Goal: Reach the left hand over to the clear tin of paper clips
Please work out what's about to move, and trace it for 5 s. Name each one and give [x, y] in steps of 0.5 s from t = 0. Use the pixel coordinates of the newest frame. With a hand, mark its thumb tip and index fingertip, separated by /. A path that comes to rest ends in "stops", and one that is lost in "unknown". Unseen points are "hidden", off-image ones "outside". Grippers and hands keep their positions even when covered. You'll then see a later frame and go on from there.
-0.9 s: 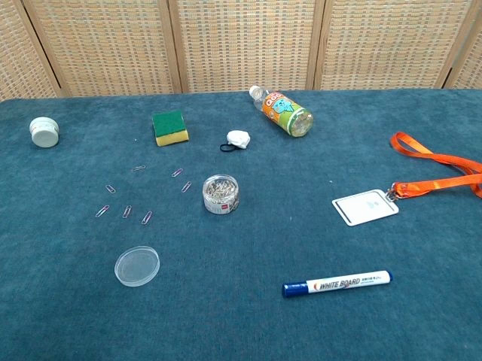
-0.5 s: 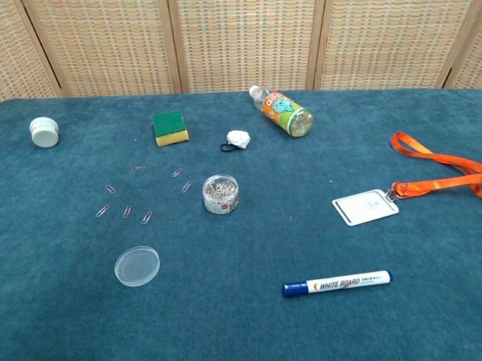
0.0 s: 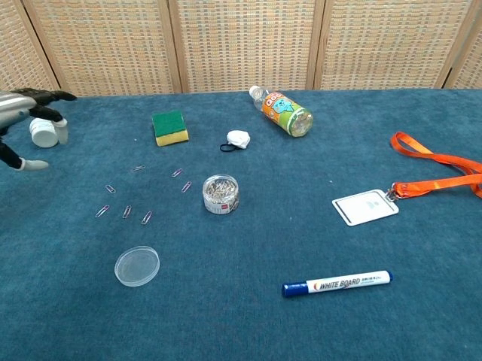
small paper clip: [110, 189] [110, 189] [110, 189] [110, 189] [111, 189] [111, 188] [111, 181] [134, 159] [191, 138] [212, 169] [216, 175]
left robot hand: [47, 165]/[64, 142] [92, 180]/[102, 170] [102, 187]/[109, 180] [108, 190]/[115, 184] [110, 190]/[116, 186] [110, 189]/[114, 187] [110, 182]/[114, 180] [133, 161]/[137, 159] [189, 141]/[194, 139] [210, 171]/[215, 171] [215, 177]/[219, 176]

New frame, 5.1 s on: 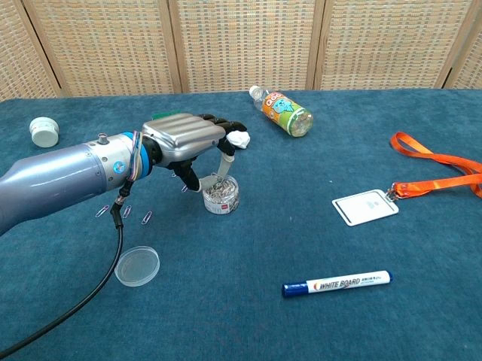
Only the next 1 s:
left robot hand: [216, 178]/[220, 178] [206, 194]/[241, 152] [166, 158]/[209, 83]

